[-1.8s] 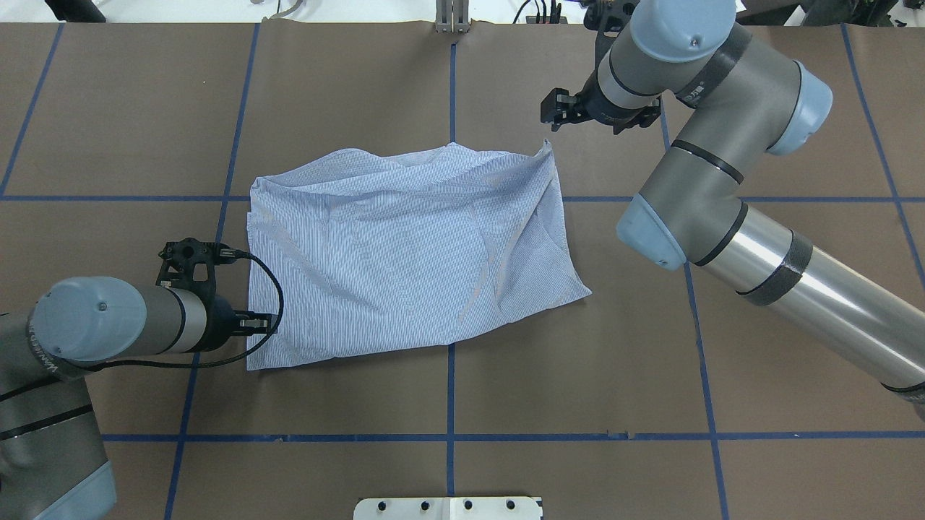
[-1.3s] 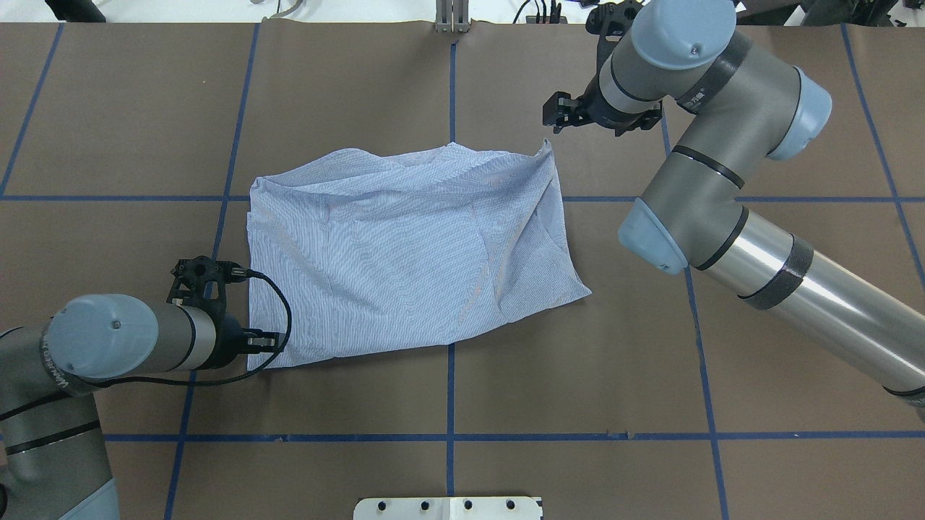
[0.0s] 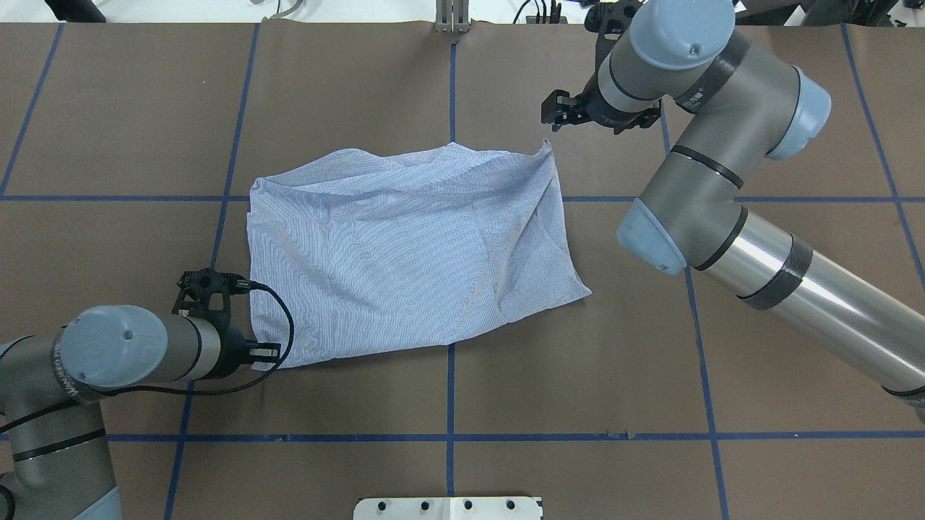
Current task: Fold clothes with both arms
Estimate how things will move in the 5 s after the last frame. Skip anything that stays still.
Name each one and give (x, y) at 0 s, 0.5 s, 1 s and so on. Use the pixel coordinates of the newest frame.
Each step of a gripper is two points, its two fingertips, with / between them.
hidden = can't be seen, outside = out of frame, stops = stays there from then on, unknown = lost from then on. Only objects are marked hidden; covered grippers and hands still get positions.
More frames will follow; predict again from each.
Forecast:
light blue striped shirt: (409, 251) (409, 247) (393, 226) (377, 206) (377, 201) (379, 197) stops
robot's left gripper: (261, 351)/(274, 352) (262, 340)/(262, 340) (220, 242)/(221, 242) (236, 136)/(236, 136) (285, 90)/(289, 91) (254, 80)/(290, 89) (232, 86)/(279, 98) (231, 86)/(279, 97) (232, 85)/(280, 97) (224, 93)/(273, 105) (217, 108)/(267, 117)
robot's right gripper: (555, 126)/(612, 129) (555, 129)/(611, 131) (554, 132)/(610, 134) (552, 134)/(608, 136) (547, 133)/(603, 135) (499, 135)/(555, 149) (412, 186)/(466, 208) (409, 209)/(459, 229) (476, 210)/(525, 221) (477, 202)/(529, 221) (470, 250)/(510, 280)

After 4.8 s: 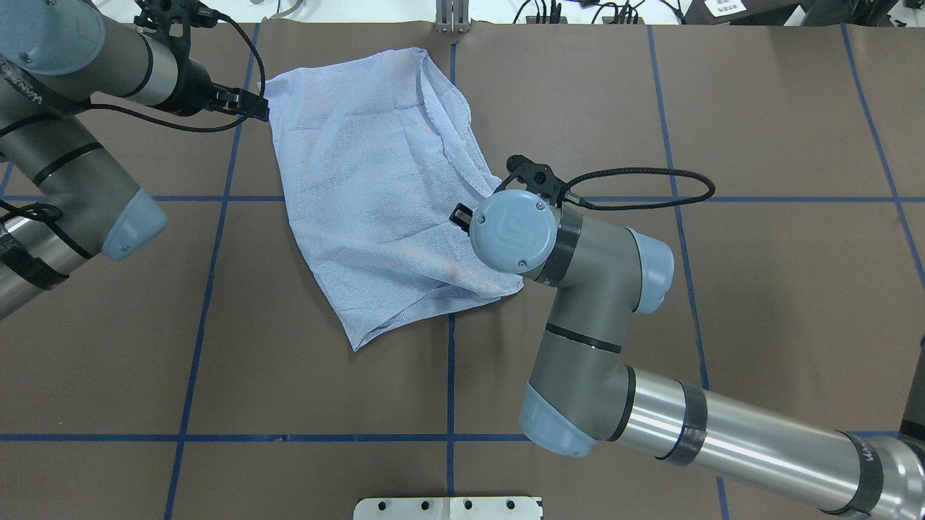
robot's left gripper: (217, 105)/(267, 115) (216, 109)/(267, 118) (216, 109)/(267, 119) (216, 110)/(267, 119) (217, 110)/(267, 119) (217, 110)/(267, 119) (217, 110)/(267, 119) (225, 143)/(275, 149) (272, 257)/(322, 250) (314, 343)/(362, 330) (334, 362)/(376, 350)
robot's right gripper: (471, 228)/(516, 255) (473, 271)/(509, 298) (471, 274)/(506, 301) (467, 275)/(500, 301) (467, 277)/(496, 299) (467, 280)/(483, 293) (472, 285)/(474, 286) (484, 281)/(487, 283) stops

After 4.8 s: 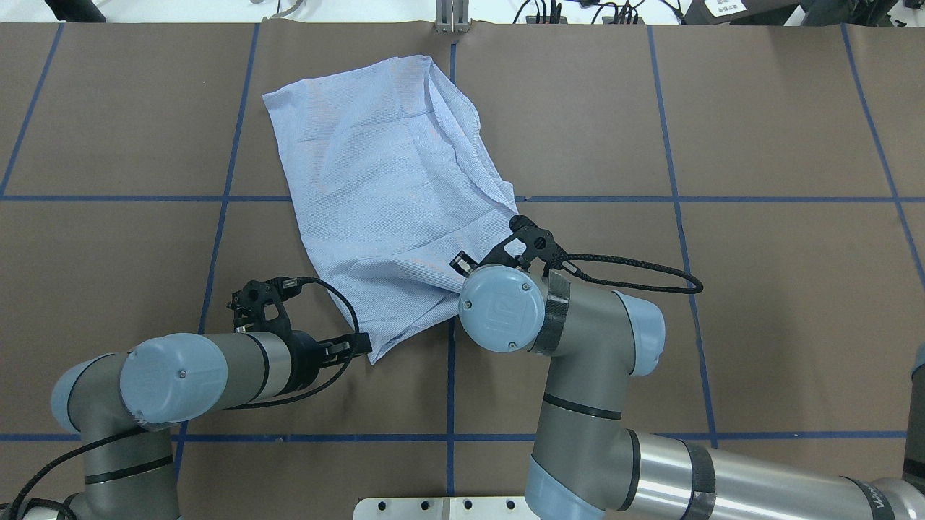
light blue striped shirt: (389, 199) (389, 199) (389, 199) (389, 199) (390, 200) (405, 214) (424, 230) (443, 247) (449, 244) (446, 228) (445, 210)
robot's left gripper: (326, 358)/(370, 345) (345, 361)/(387, 349) (357, 359)/(397, 348) (369, 356)/(400, 347) (387, 351)/(388, 351) (389, 347)/(390, 346) (370, 359)/(371, 359) (362, 364)/(363, 364) (365, 269)/(366, 269) (354, 194)/(354, 194) (350, 166)/(351, 166)
robot's right gripper: (485, 282)/(487, 284) (487, 282)/(489, 284) (487, 281)/(490, 283) (487, 281)/(489, 283) (486, 281)/(488, 283) (492, 310)/(494, 311) (510, 372)/(513, 374) (530, 348)/(532, 350) (515, 263)/(518, 265) (489, 193)/(491, 195) (471, 156)/(474, 158)

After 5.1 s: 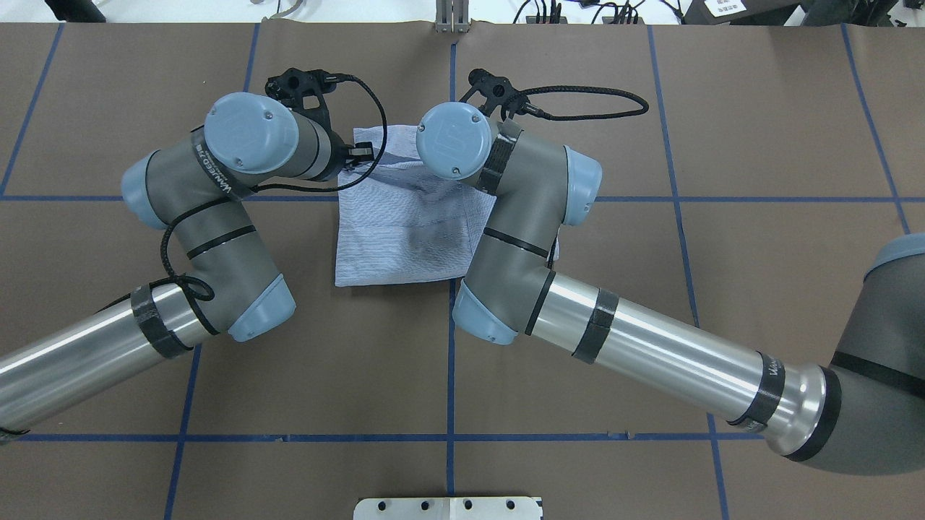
robot's left gripper: (351, 164)/(352, 164) (343, 156)/(363, 155) (260, 135)/(310, 144) (96, 119)/(150, 146) outside outside outside outside outside outside outside
robot's right gripper: (472, 155)/(475, 157) (470, 146)/(490, 154) (520, 95)/(577, 100) (704, 80)/(768, 70) (917, 102)/outside outside outside outside outside outside outside

